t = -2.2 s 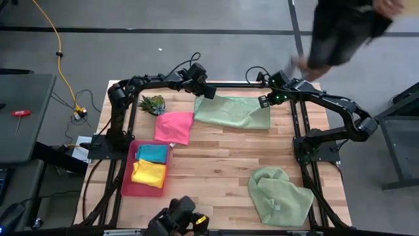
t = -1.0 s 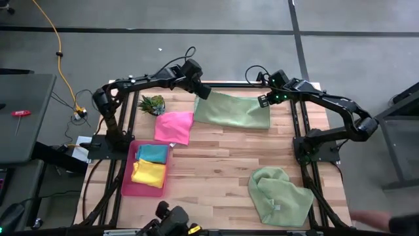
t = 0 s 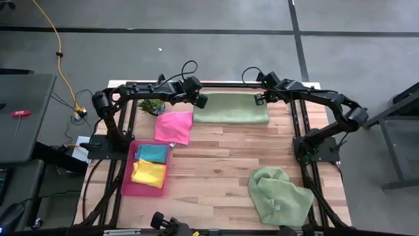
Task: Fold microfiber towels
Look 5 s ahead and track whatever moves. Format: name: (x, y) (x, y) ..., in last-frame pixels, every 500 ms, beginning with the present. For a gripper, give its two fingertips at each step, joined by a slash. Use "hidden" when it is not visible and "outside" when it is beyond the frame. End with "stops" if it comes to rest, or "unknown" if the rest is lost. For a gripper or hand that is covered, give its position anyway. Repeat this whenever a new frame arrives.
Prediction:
robot's left gripper: (195, 95)/(195, 95) (196, 93)/(196, 93) (193, 91)/(195, 92) (196, 86)/(200, 89) (205, 104)/(207, 109) (200, 111)/(200, 117) (196, 116)/(195, 122) (203, 126)/(202, 131) (201, 121)/(200, 127) (200, 122)/(200, 127) (199, 125)/(199, 129)
robot's right gripper: (267, 97)/(267, 97) (267, 97)/(267, 97) (267, 97)/(268, 97) (265, 92)/(272, 90) (250, 87)/(255, 82) (249, 85)/(254, 82) (250, 84)/(256, 81) (253, 91)/(258, 88) (257, 105)/(262, 100) (256, 103)/(260, 98) (258, 107)/(262, 103)

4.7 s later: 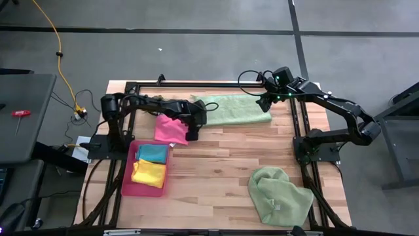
light green microfiber towel: (231, 109) (231, 110) (231, 110) (231, 110) (231, 110) (231, 110) (230, 111) (230, 116) (229, 126) (229, 124) (230, 122)
robot's left gripper: (199, 124)/(199, 129) (199, 126)/(199, 128) (199, 127)/(199, 127) (198, 127)/(198, 127) (198, 127)/(198, 127) (198, 127)/(198, 127) (198, 127)/(198, 127) (196, 131)/(196, 131) (192, 137)/(192, 137) (193, 122)/(193, 122) (196, 114)/(196, 114)
robot's right gripper: (256, 102)/(261, 98) (257, 117)/(260, 111) (265, 126)/(266, 120) (265, 122)/(266, 116) (266, 123)/(267, 118) (267, 126)/(268, 121) (267, 125)/(267, 123) (269, 133)/(269, 133) (267, 139)/(267, 139) (264, 132)/(264, 132) (265, 125)/(265, 125)

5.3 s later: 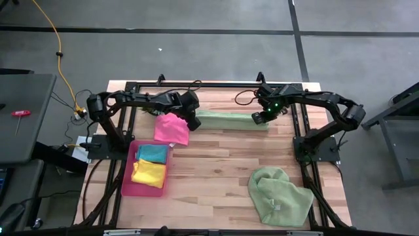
light green microfiber towel: (230, 121) (230, 120) (230, 119) (230, 119) (230, 119) (230, 119) (231, 120) (233, 120) (239, 122) stops
robot's left gripper: (193, 117)/(193, 117) (193, 115)/(193, 115) (194, 114)/(194, 114) (195, 109)/(197, 111) (198, 100)/(201, 105) (200, 115)/(202, 119) (205, 118)/(206, 122) (207, 119)/(208, 123) (215, 122)/(217, 126) (217, 119)/(218, 123) (213, 118)/(214, 122)
robot's right gripper: (264, 122)/(264, 122) (263, 121)/(264, 121) (262, 117)/(269, 114) (262, 117)/(270, 114) (265, 113)/(272, 109) (255, 118)/(260, 116) (263, 123)/(270, 121) (270, 122)/(278, 120) (270, 120)/(277, 118) (276, 116)/(284, 116) (272, 121)/(280, 120)

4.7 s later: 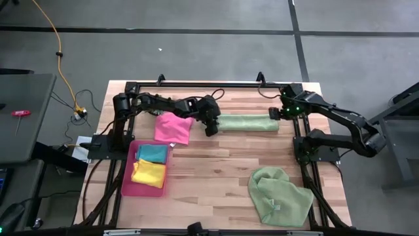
light green microfiber towel: (242, 123) (242, 123) (243, 122) (247, 119) (247, 119) (244, 119) (238, 119) (234, 119) (232, 119) stops
robot's left gripper: (217, 119)/(218, 123) (211, 119)/(212, 123) (210, 120)/(211, 124) (204, 104)/(205, 109) (206, 125)/(207, 125) (210, 123)/(210, 123) (211, 123)/(211, 123) stops
robot's right gripper: (273, 119)/(281, 119) (272, 124)/(280, 123) (275, 125)/(279, 125) (283, 117)/(283, 117) (282, 114)/(282, 114) (272, 117)/(272, 117) (256, 116)/(256, 116) (246, 115)/(246, 115) (234, 115)/(234, 115) (226, 117)/(226, 117) (224, 116)/(224, 116)

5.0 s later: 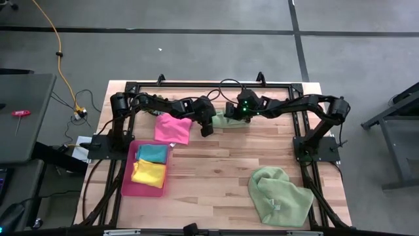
light green microfiber towel: (230, 119) (230, 119) (231, 118) (231, 118) (230, 118) (228, 119) (227, 118) (227, 118) (227, 118) (228, 119) (222, 126)
robot's left gripper: (214, 122)/(214, 122) (214, 121)/(214, 121) (214, 118)/(214, 118) (220, 108)/(220, 108) (231, 117)/(231, 117) (217, 121)/(217, 121) (211, 111)/(211, 111) (212, 106)/(213, 108) (224, 121)/(223, 132) (222, 119)/(220, 128) (214, 122)/(212, 130)
robot's right gripper: (224, 116)/(224, 116) (221, 112)/(224, 114) (223, 101)/(227, 103) (240, 112)/(245, 110) (246, 115)/(247, 115) (241, 122)/(241, 122) (244, 114)/(244, 114) (254, 105)/(256, 104) (253, 106)/(258, 104) (254, 108)/(259, 107) (252, 111)/(257, 110)

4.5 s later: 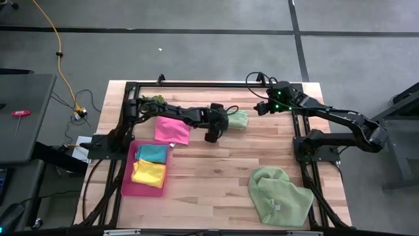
light green microfiber towel: (228, 119) (222, 126) (215, 133) (211, 142) (208, 152) (208, 155) (208, 154) (201, 144) (186, 148) (168, 155) (154, 161)
robot's left gripper: (222, 119)/(220, 128) (214, 122)/(212, 130) (203, 138)/(202, 146) (201, 159)/(196, 168) (198, 163)/(195, 172) (200, 158)/(199, 166) (202, 161)/(202, 162) (194, 144)/(194, 144) (155, 145)/(155, 145) (138, 164)/(138, 164) (140, 159)/(140, 159)
robot's right gripper: (254, 108)/(259, 107) (252, 111)/(257, 110) (252, 111)/(257, 109) (251, 111)/(256, 110) (248, 117)/(253, 116) (246, 121)/(251, 120) (246, 125)/(250, 123) stops

